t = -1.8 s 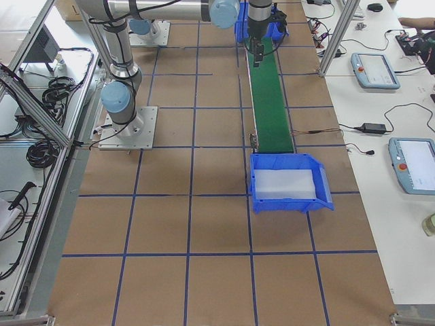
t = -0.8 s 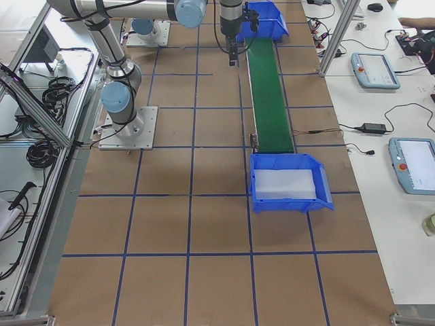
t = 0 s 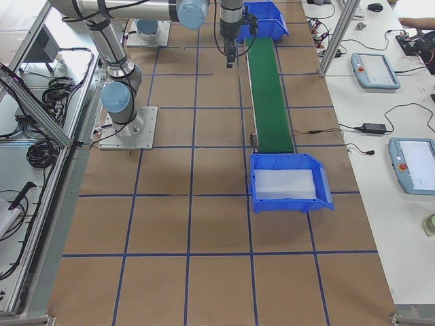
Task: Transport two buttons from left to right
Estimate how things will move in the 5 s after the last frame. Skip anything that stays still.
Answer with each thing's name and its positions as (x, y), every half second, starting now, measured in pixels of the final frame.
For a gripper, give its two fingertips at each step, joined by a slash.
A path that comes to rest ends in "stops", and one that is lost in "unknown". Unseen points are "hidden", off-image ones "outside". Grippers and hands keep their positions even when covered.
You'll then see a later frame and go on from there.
robot's left gripper: outside (260, 0)/(264, 7) (263, 4)/(265, 11) (262, 8)/(264, 16) (260, 15)/(261, 22) (259, 17)/(261, 24) (260, 19)/(261, 26) (260, 21)/(261, 27) (262, 21)/(263, 24) (262, 8)/(263, 11) outside/(259, 2)

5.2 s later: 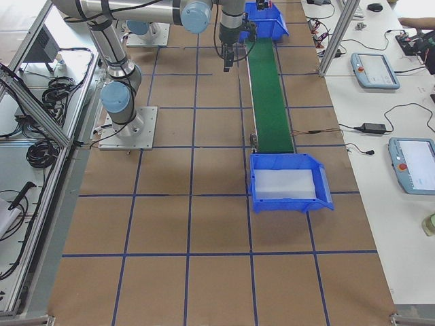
red-capped push button: (264, 5) (267, 25) (266, 36) (264, 47) (264, 49) (264, 51) (264, 53) (264, 55) (265, 56) (265, 58) (265, 60)
robot's left gripper: (258, 4)/(259, 8) (261, 23)/(263, 27) (260, 38)/(262, 42) (258, 37)/(261, 45) (259, 18)/(263, 27) outside/(261, 2) outside/(259, 2) (253, 5)/(256, 11) (252, 10)/(254, 16) (253, 14)/(254, 20) (254, 16)/(255, 23)

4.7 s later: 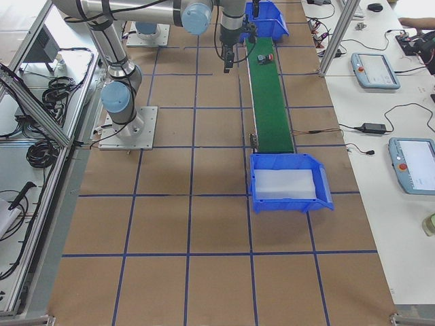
red-capped push button: (265, 58) (266, 60) (266, 62) (266, 64) (266, 66) (266, 67) (267, 69) (267, 71) (267, 72) (268, 74) (268, 76)
robot's left gripper: (253, 14)/(254, 21) (254, 17)/(255, 24) (254, 18)/(254, 25) (253, 20)/(254, 25) (254, 21)/(254, 24) (256, 14)/(256, 17) outside/(255, 2) outside (260, 4)/(262, 7) (264, 20)/(266, 24) (267, 28)/(269, 32)
robot's right gripper: (224, 58)/(226, 72) (224, 58)/(226, 72) (224, 57)/(226, 72) (224, 57)/(226, 72) (224, 57)/(226, 72) (224, 57)/(226, 72) (223, 58)/(226, 72) (224, 58)/(226, 72) (231, 63)/(234, 77) (247, 69)/(250, 83) (257, 69)/(260, 82)

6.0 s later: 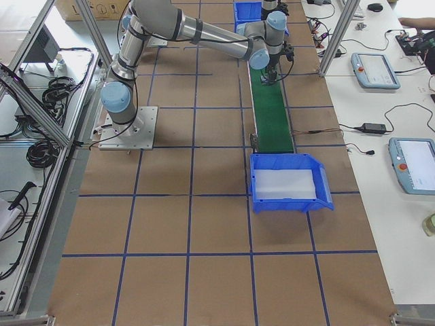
red-capped push button: (268, 79) (269, 81) (270, 87) (272, 94) (271, 124) (271, 153) (274, 165) (278, 177) (280, 184) stops
robot's left gripper: (264, 36)/(267, 41) (265, 28)/(270, 37) (263, 11)/(268, 20) outside outside outside outside outside outside outside outside
robot's right gripper: (267, 73)/(270, 84) (267, 76)/(270, 86) (268, 80)/(270, 86) (270, 92)/(273, 98) (271, 118)/(274, 125) (268, 149)/(272, 157) (273, 167)/(278, 176) (277, 175)/(281, 184) (279, 182)/(283, 190) stops

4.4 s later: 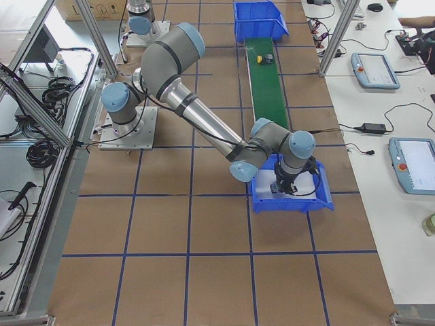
yellow-capped push button: (265, 59) (265, 61) hidden hidden hidden hidden hidden (267, 72) (268, 73) (268, 75) (268, 77)
robot's right gripper: (279, 183)/(283, 191) (278, 181)/(283, 191) (278, 177)/(286, 192) (285, 164)/(294, 179) (294, 132)/(304, 144) (292, 104)/(299, 115) (283, 84)/(287, 95) (275, 72)/(279, 83) (272, 67)/(275, 78) (269, 67)/(272, 77) (269, 69)/(272, 78)

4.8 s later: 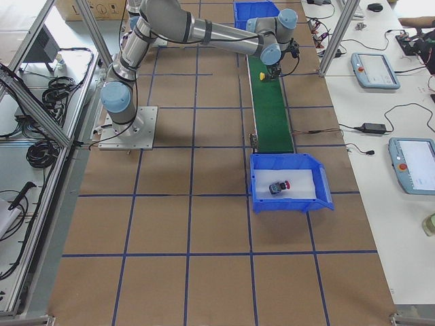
yellow-capped push button: (268, 76) (268, 78) (268, 80) (272, 97) (277, 118) (283, 136) (291, 148) (299, 159) (304, 170) (303, 181) (301, 187)
robot's right gripper: (268, 68)/(271, 78) (271, 71)/(274, 81) (273, 75)/(276, 83) (276, 81)/(278, 86) (284, 103)/(287, 109) (288, 136)/(293, 142) (296, 147)/(302, 153) (306, 155)/(312, 162) (310, 163)/(316, 170) (308, 174)/(314, 181) (306, 180)/(312, 187)

